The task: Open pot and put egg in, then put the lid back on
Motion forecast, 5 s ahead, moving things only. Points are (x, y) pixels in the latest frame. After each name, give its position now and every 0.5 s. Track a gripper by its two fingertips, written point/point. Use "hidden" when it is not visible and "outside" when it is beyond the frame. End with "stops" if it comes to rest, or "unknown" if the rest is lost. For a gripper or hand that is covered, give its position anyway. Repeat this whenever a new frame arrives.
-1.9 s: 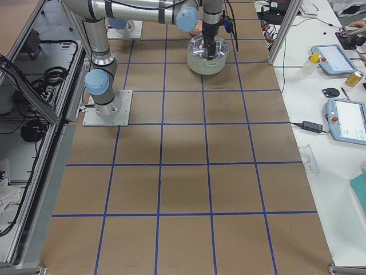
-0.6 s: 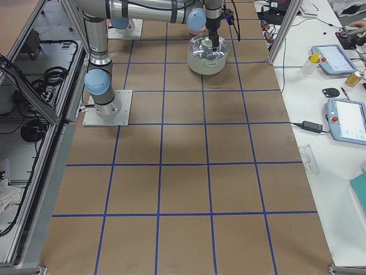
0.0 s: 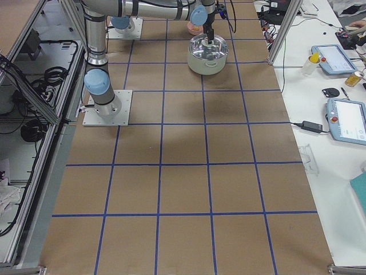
glass pot lid: (208, 47) (208, 47) (208, 46) (208, 46) (211, 42) (215, 53) (219, 68) (220, 72) (219, 73) (218, 74) (217, 75)
robot's left gripper: (196, 11)/(197, 18) (198, 20)/(199, 26) (197, 21)/(198, 28) (195, 22)/(196, 29) (194, 23)/(195, 30) (193, 24)/(194, 31) (195, 24)/(195, 30) (198, 23)/(198, 30) (197, 25)/(198, 32) stops
robot's right gripper: (205, 35)/(209, 45) (204, 37)/(208, 46) (204, 38)/(208, 47) (206, 40)/(208, 45) (208, 35)/(211, 40) (215, 44)/(218, 50) (218, 60)/(220, 67) (217, 63)/(219, 70) (216, 65)/(218, 72) stops

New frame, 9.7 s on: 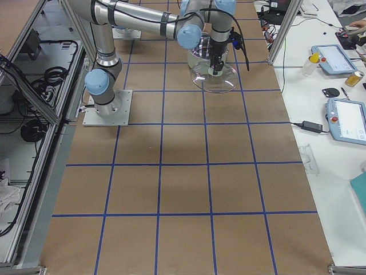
robot's left gripper: (196, 26)/(197, 32) (196, 27)/(197, 33) (196, 29)/(197, 33) (196, 29)/(196, 34) (196, 26)/(197, 31) (191, 21)/(192, 25) (197, 16)/(198, 21) (203, 18)/(205, 22) (207, 32)/(209, 37) (208, 43)/(210, 48) (204, 47)/(206, 52)

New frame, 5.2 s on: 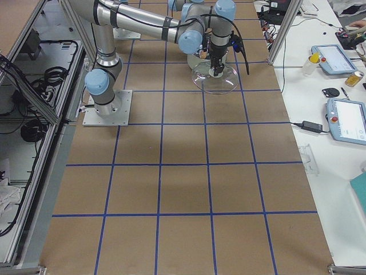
glass pot lid: (215, 78) (214, 69) (213, 60) (212, 51) (210, 48) (209, 45) stops
robot's left gripper: (204, 46)/(206, 52) (200, 34)/(202, 42) (194, 9)/(195, 17) outside outside outside outside outside outside outside outside
robot's right gripper: (213, 69)/(215, 76) (213, 69)/(215, 76) (212, 62)/(216, 68) (208, 46)/(213, 51) (207, 42)/(212, 46) stops

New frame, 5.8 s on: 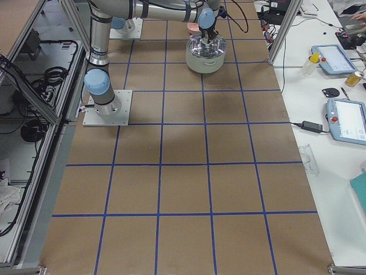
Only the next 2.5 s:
robot's right gripper: (203, 39)/(209, 44) (203, 40)/(208, 45) (203, 41)/(208, 45) (203, 37)/(211, 43) (205, 35)/(215, 43) (212, 52)/(219, 63)

